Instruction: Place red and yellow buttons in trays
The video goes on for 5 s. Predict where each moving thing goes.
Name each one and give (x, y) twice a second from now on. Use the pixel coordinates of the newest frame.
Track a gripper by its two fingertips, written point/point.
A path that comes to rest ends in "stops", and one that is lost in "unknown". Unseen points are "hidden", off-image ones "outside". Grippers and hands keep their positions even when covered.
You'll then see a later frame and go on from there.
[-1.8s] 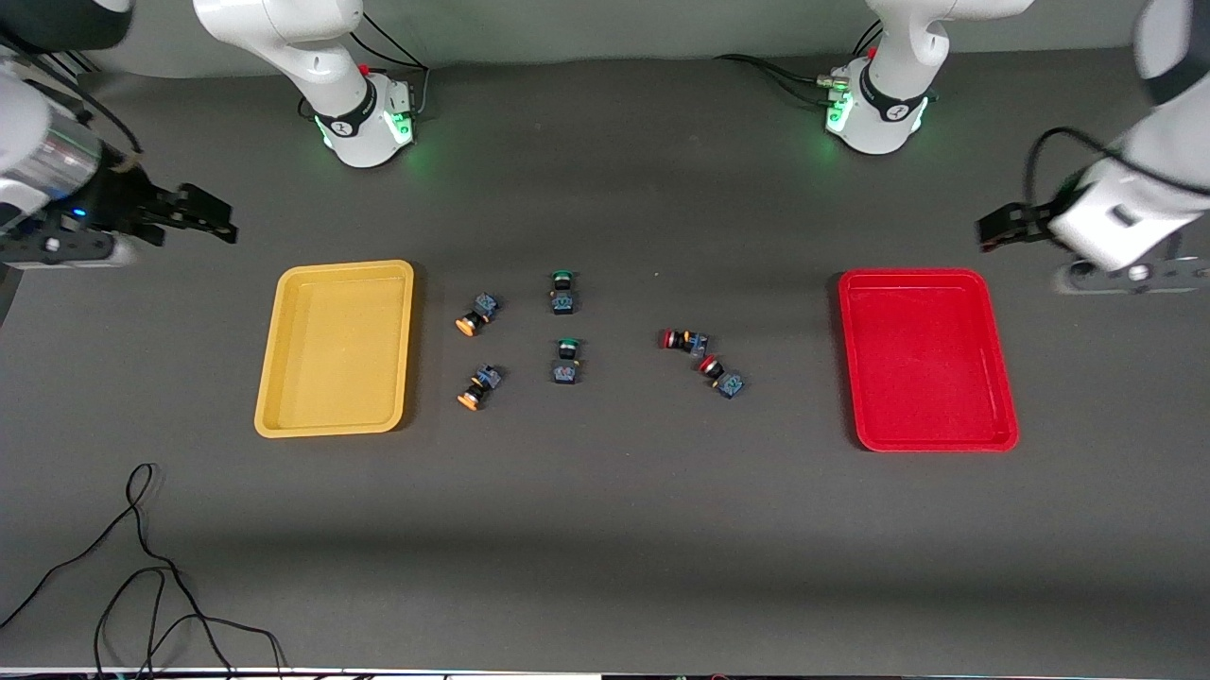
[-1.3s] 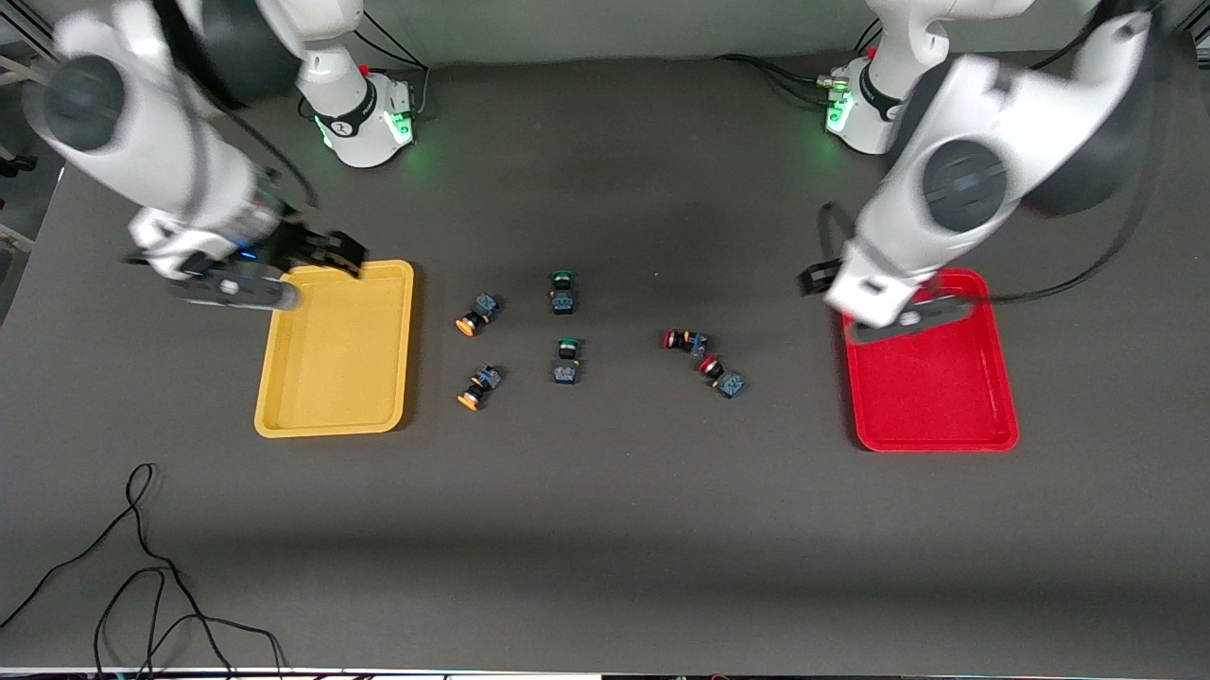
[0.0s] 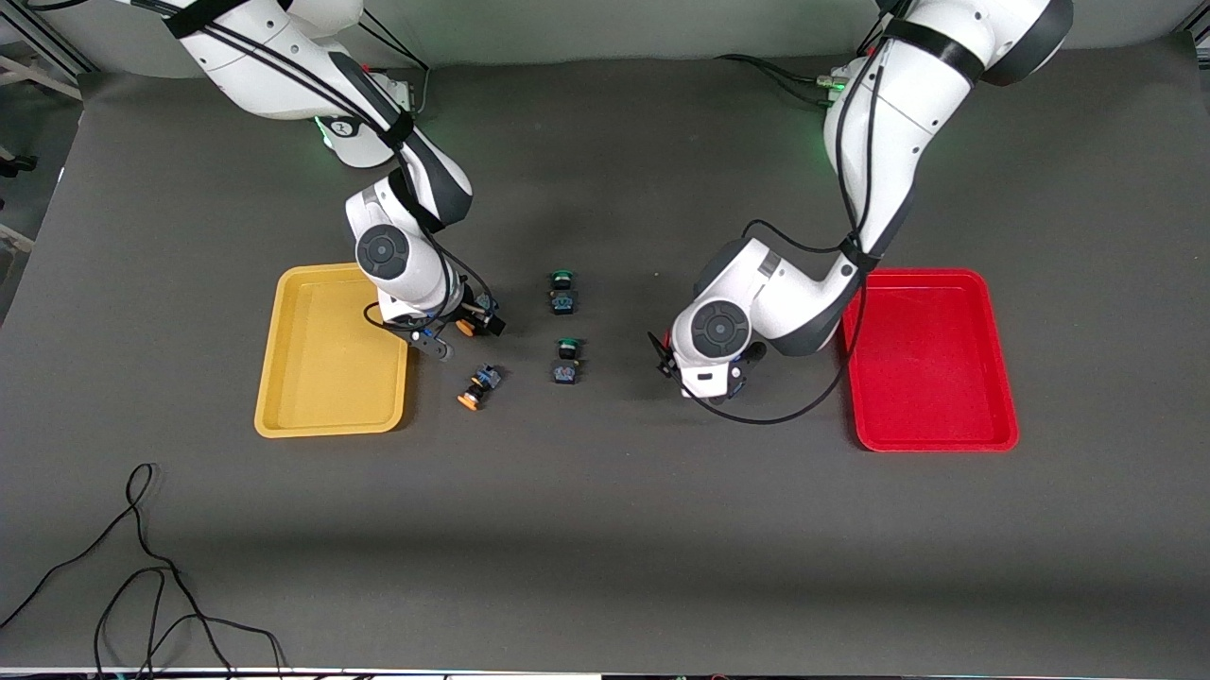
yellow-capped push button: (478, 314) (464, 315) (450, 317) (371, 312) (330, 308) (344, 312) stops
yellow-capped push button: (480, 387) (480, 387) (480, 387) (480, 387) (480, 387) (480, 387) (480, 387) (480, 387) (480, 387) (480, 387) (455, 393)
red-capped push button: (684, 342) (724, 342) (763, 342) (850, 342) (936, 338) (901, 329) (894, 332) hidden hidden hidden hidden
robot's left gripper: (669, 360)/(697, 327) (676, 347)/(687, 335) (730, 354)/(743, 341) (836, 341)/(853, 330) (920, 337)/(937, 331) (893, 324)/(916, 318) (902, 340)/(953, 316) (771, 393)/(807, 352) (745, 417)/(776, 377) (733, 416)/(763, 383) (742, 403)/(757, 388)
robot's right gripper: (456, 308)/(494, 329) (460, 306)/(488, 322) (457, 313)/(473, 323) (359, 313)/(377, 323) (322, 309)/(339, 317) (331, 310)/(357, 322) (302, 335)/(344, 356) (409, 362)/(453, 388) (452, 376)/(492, 400) (467, 373)/(494, 388) (458, 383)/(473, 392)

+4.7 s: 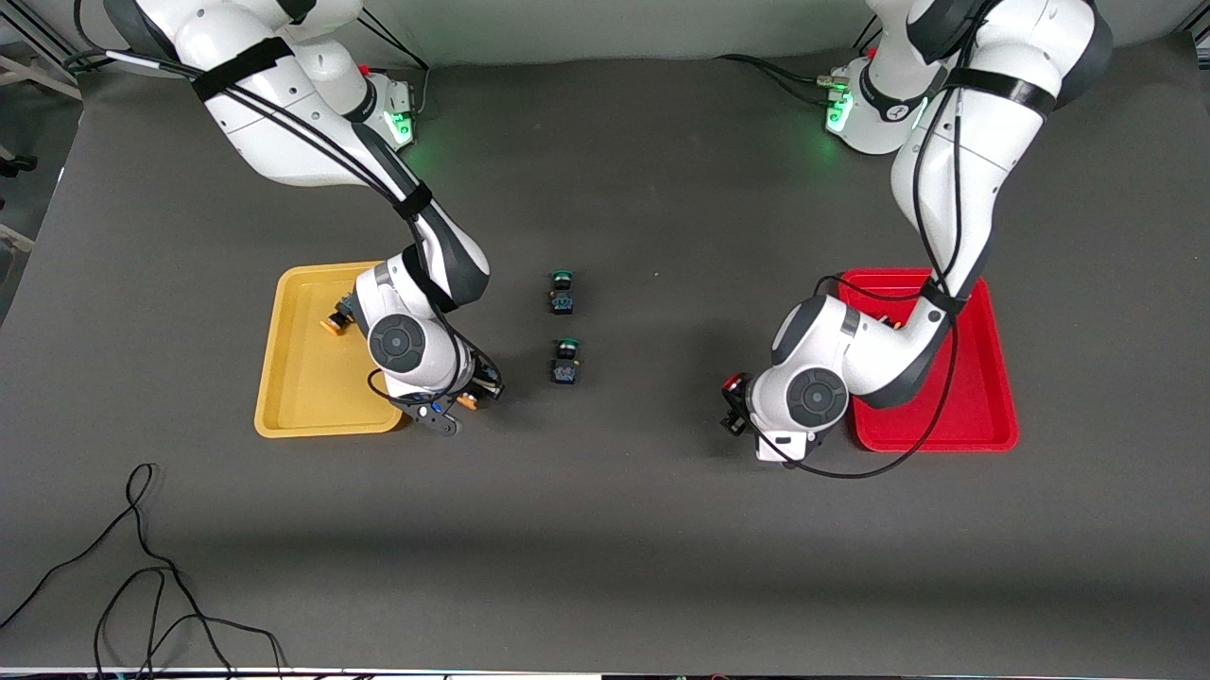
yellow-capped push button: (480, 387) (416, 387) (340, 370) (329, 365) (337, 371) stops
red-capped push button: (743, 397) (745, 393) (800, 387) (882, 375) (913, 365) (938, 357) stops
robot's left gripper: (733, 414)/(761, 384) (743, 403)/(757, 388) (772, 392)/(788, 377) (927, 362)/(951, 351) (940, 355)/(961, 348) (931, 355)/(952, 350) (931, 356)/(970, 349) (970, 341)/(1032, 331) (1010, 288)/(1089, 285) (1013, 281)/(1091, 280) (1023, 279)/(1102, 277)
robot's right gripper: (473, 376)/(489, 385) (428, 380)/(443, 390) (311, 356)/(326, 364) (335, 362)/(348, 369) (331, 364)/(356, 377) (294, 371)/(335, 390) (211, 326)/(264, 333) (161, 267)/(229, 264) (149, 249)/(219, 246) stops

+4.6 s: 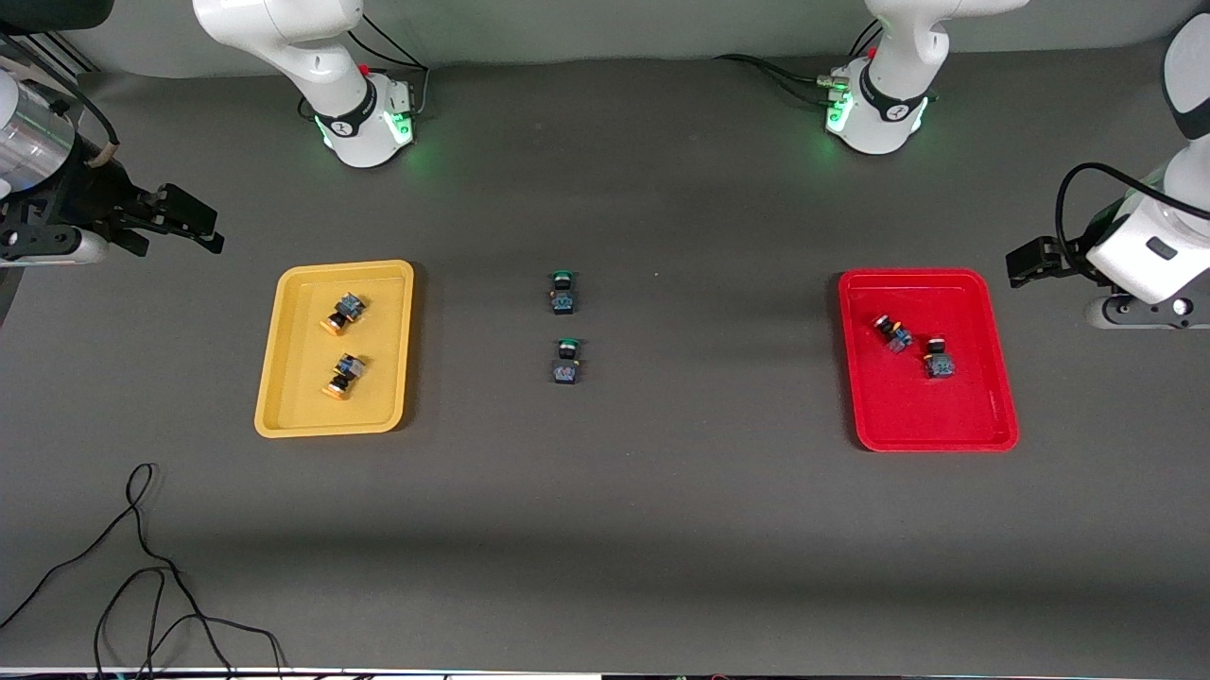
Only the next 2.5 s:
robot's left gripper: (1016, 280)/(1095, 279) (1025, 279)/(1104, 277) (1025, 278)/(1104, 277) (1025, 277)/(1104, 277) (966, 316)/(1031, 316) (909, 341)/(961, 333)
robot's right gripper: (149, 249)/(218, 247) (152, 251)/(220, 249) (152, 252)/(221, 250) (156, 255)/(224, 253) (167, 255)/(234, 253) (172, 260)/(238, 258)

